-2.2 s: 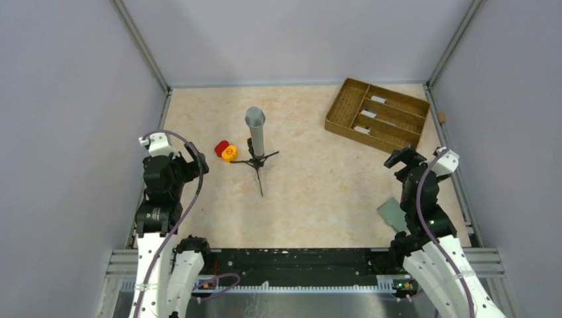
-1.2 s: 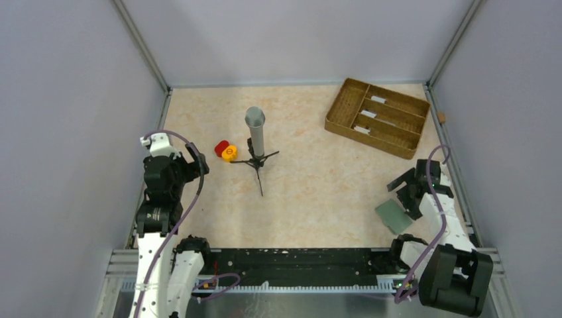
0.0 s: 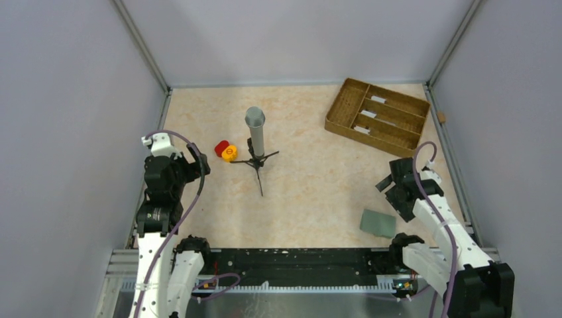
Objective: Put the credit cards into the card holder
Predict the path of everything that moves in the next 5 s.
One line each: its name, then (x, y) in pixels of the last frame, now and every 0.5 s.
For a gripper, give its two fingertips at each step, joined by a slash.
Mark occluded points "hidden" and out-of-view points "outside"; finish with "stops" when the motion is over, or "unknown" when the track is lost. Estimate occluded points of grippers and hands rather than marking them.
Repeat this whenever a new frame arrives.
green card holder: (378, 223) (355, 218) (331, 212) (307, 207) (302, 210) hidden (294, 199) (284, 204) (282, 207) (282, 211) (283, 217)
robot's left gripper: (178, 164)/(204, 156) (178, 164)/(204, 156) (179, 164)/(205, 156) (180, 164)/(205, 156) (181, 165)/(207, 157) (202, 169)/(225, 164) (249, 190)/(265, 189) (269, 190)/(275, 198) (275, 197)/(275, 201) (275, 199)/(275, 199) (281, 210)/(281, 210)
robot's right gripper: (383, 191)/(402, 213) (370, 204)/(386, 223) (313, 198)/(334, 208) (304, 208)/(323, 197) (300, 222)/(309, 208) (303, 204)/(303, 204) (301, 186)/(301, 186) (290, 197)/(290, 196) (289, 198)/(289, 198) (293, 197)/(297, 189) (290, 216)/(291, 211)

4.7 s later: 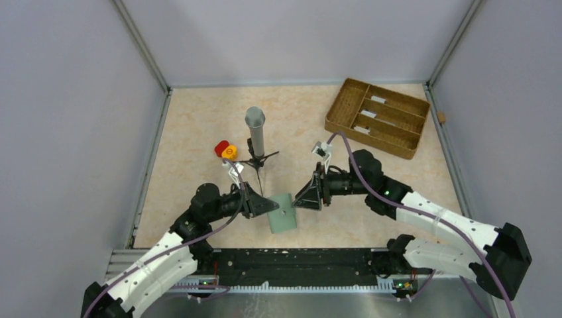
green card holder: (282, 213) (283, 219) (284, 222) (284, 224) (283, 227) (282, 223) (282, 213) (281, 217) (282, 217) (293, 219) (302, 228)
robot's left gripper: (278, 204)/(278, 204) (282, 211)/(282, 211) (283, 212)/(283, 212) (283, 214)/(283, 214) (283, 217)/(283, 217) (281, 219)/(281, 219) (279, 203)/(280, 203) (279, 208)/(279, 208) (280, 209)/(280, 209) (270, 216)/(282, 215) (273, 222)/(285, 221)
robot's right gripper: (292, 203)/(295, 197) (289, 221)/(290, 215) (289, 223)/(290, 216) (289, 220)/(290, 211) (288, 231)/(287, 222) (286, 234)/(286, 229) (289, 241)/(288, 239) (293, 214)/(299, 206) (296, 216)/(297, 215) (302, 224)/(302, 224) (303, 227)/(304, 227)

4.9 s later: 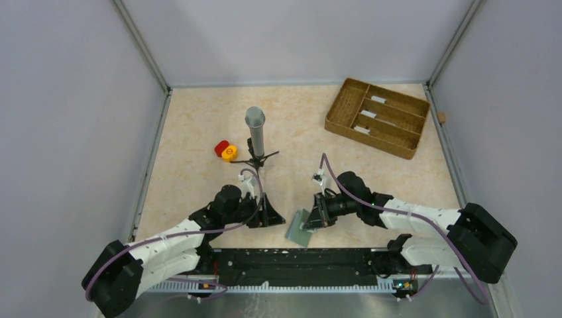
green card holder: (301, 228) (306, 228) (311, 228) (314, 227) (312, 225) (310, 223) (310, 224) (305, 223) stops
robot's left gripper: (273, 221)/(285, 220) (282, 222)/(292, 222) (287, 220)/(297, 220) (297, 223)/(300, 223) (296, 216)/(296, 216) (296, 216)/(298, 216) (295, 217)/(297, 217) (287, 219)/(290, 219) (280, 219)/(288, 219) (286, 218)/(295, 217) (287, 219)/(295, 218)
robot's right gripper: (303, 227)/(303, 227) (320, 228)/(320, 228) (337, 236)/(337, 236) (335, 233)/(336, 233) (332, 211)/(346, 213) (319, 206)/(330, 206) (319, 214)/(327, 214) (311, 216)/(315, 216) (312, 213)/(324, 213) (330, 156)/(349, 155) (347, 136)/(365, 131)

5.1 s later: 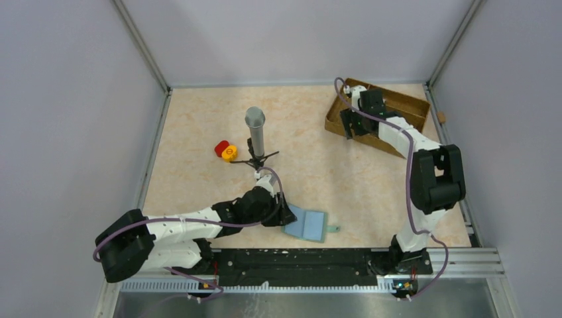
robot's left gripper: (285, 218)/(296, 218) (278, 216)/(293, 215) (274, 217)/(289, 215) stops

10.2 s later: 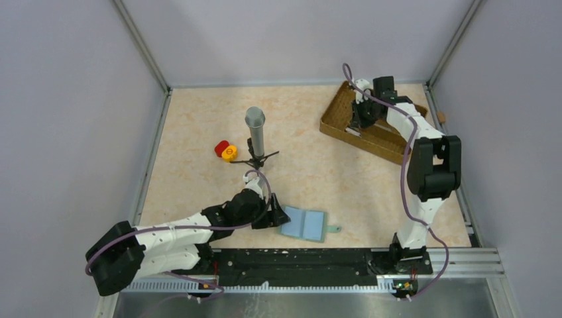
yellow credit card: hidden (359, 124) (342, 148) (318, 187) (305, 213) (301, 212) (298, 209) (299, 207) (310, 224) stops
robot's left gripper: (273, 221)/(289, 219) (264, 216)/(283, 215) (263, 199)/(282, 201) (285, 206)/(298, 216) (293, 214)/(298, 220) (297, 222)/(297, 222) (295, 214)/(295, 214) (296, 213)/(297, 214) (276, 219)/(288, 218) (271, 224)/(282, 223) (272, 224)/(282, 222)
robot's right gripper: (351, 126)/(351, 126) (361, 116)/(361, 116) (366, 108)/(366, 108) (323, 179)/(323, 179) (305, 203)/(305, 203) (301, 202)/(305, 196) (300, 209)/(303, 207) (301, 205)/(301, 205) (312, 223)/(312, 223) stops

